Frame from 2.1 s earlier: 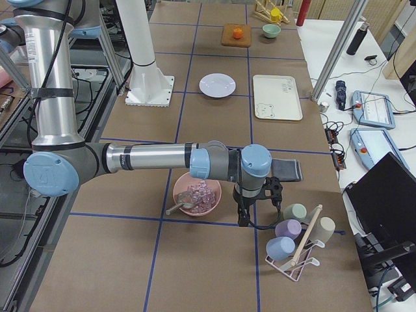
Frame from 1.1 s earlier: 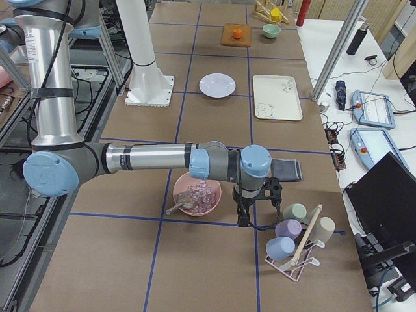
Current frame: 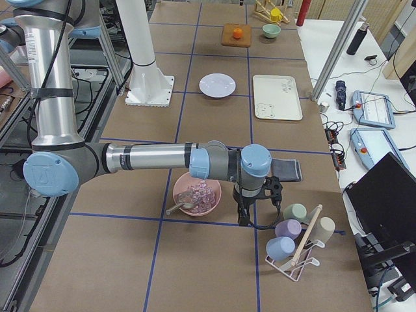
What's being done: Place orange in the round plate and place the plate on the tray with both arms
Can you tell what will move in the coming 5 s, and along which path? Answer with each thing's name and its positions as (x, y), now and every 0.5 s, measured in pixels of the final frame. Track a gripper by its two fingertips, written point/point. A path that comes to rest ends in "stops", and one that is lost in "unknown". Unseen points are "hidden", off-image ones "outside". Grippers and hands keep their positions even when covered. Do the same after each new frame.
orange: (237, 33) (237, 33) (237, 33) (237, 33) (237, 33) (237, 33) (237, 33) (238, 33) (239, 33) (245, 40) (244, 52)
robot's left gripper: (241, 6)/(240, 12) (238, 19)/(238, 26) (237, 24)/(237, 31) (238, 27)/(237, 34) (237, 28)/(236, 34) (237, 28)/(236, 34) (236, 31)/(235, 37) (236, 32)/(235, 38) (240, 32)/(240, 36) (248, 37)/(250, 42) (236, 60)/(239, 66)
robot's right gripper: (240, 198)/(241, 221) (239, 199)/(240, 222) (239, 198)/(241, 221) (240, 197)/(242, 220) (240, 197)/(242, 220) (239, 197)/(241, 220) (239, 196)/(241, 219) (238, 195)/(240, 218) (239, 192)/(241, 215) (238, 188)/(240, 210) (237, 187)/(239, 209)

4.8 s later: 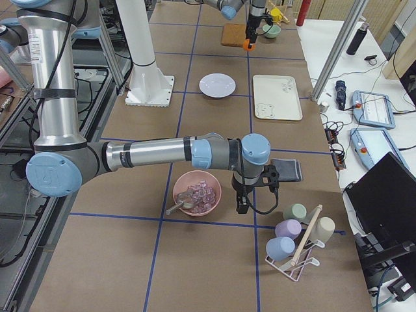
orange: (249, 45) (237, 61) (226, 77) (220, 83) (216, 85) (216, 85) (216, 85) (216, 85) hidden hidden hidden
robot's left gripper: (242, 49)/(245, 55) (229, 72)/(231, 78) (222, 80)/(224, 86) (217, 81)/(218, 87) (219, 70)/(221, 78) (238, 49)/(240, 57) (254, 26)/(254, 34) (260, 14)/(260, 22) (260, 11)/(261, 19) stops
robot's right gripper: (237, 187)/(239, 209) (237, 185)/(239, 207) (239, 181)/(239, 203) (239, 179)/(240, 202) (241, 175)/(242, 197) (245, 151)/(245, 171) (245, 113)/(244, 130) (233, 94)/(233, 110) (227, 88)/(226, 104) (225, 85)/(224, 100) (220, 87)/(219, 101)

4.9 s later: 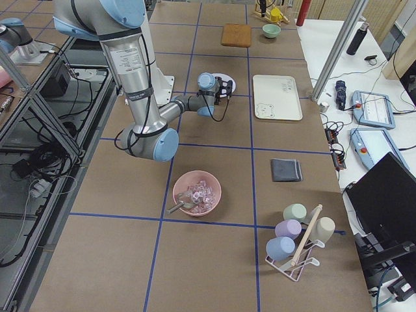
orange: hidden (216, 85) (216, 85) (216, 85) (216, 85) (217, 83) (218, 81) (219, 78) (220, 74) (233, 72) (249, 70)
round white plate: (217, 85) (217, 85) (217, 85) (217, 85) (218, 85) (218, 83) (218, 81) (218, 79) (218, 78) (232, 76) (248, 74)
robot's right gripper: (221, 86)/(219, 101) (218, 86)/(217, 100) (217, 85)/(216, 99) (218, 83)/(216, 97) (218, 84)/(216, 98) (219, 83)/(217, 98) (219, 83)/(217, 96) (220, 81)/(217, 90) (219, 81)/(218, 83) (220, 73)/(219, 75) (240, 71)/(239, 72)

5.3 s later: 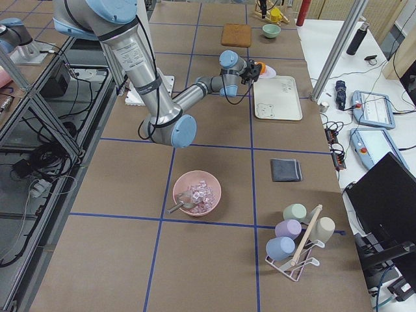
orange: (259, 68) (281, 83) (282, 87) (280, 89) stops
round white plate: (258, 72) (280, 87) (281, 91) (278, 92) (277, 94) stops
robot's left gripper: (260, 11)/(262, 19) (259, 11)/(261, 20) (260, 11)/(261, 20) (260, 11)/(262, 19) (260, 11)/(262, 19) (260, 11)/(262, 19) (261, 10)/(262, 19) (260, 11)/(261, 19) (256, 13)/(257, 21) (252, 10)/(252, 18) (246, 0)/(244, 7)
robot's right gripper: (260, 79)/(260, 81) (278, 90)/(278, 92) (279, 92)/(279, 94) (273, 93)/(272, 94) (274, 98)/(271, 103) (281, 97)/(275, 110) (285, 113)/(283, 127) (280, 146)/(284, 163) (258, 164)/(265, 182) (241, 181)/(248, 201) (236, 189)/(243, 210)

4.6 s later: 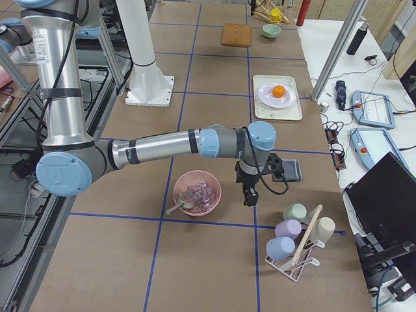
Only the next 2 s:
robot's left gripper: (251, 8)/(250, 15) outside/(243, 5) outside/(241, 2) stops
robot's right gripper: (238, 184)/(246, 205) (235, 190)/(242, 211) (233, 195)/(239, 216) (234, 198)/(238, 220) (234, 198)/(239, 220)

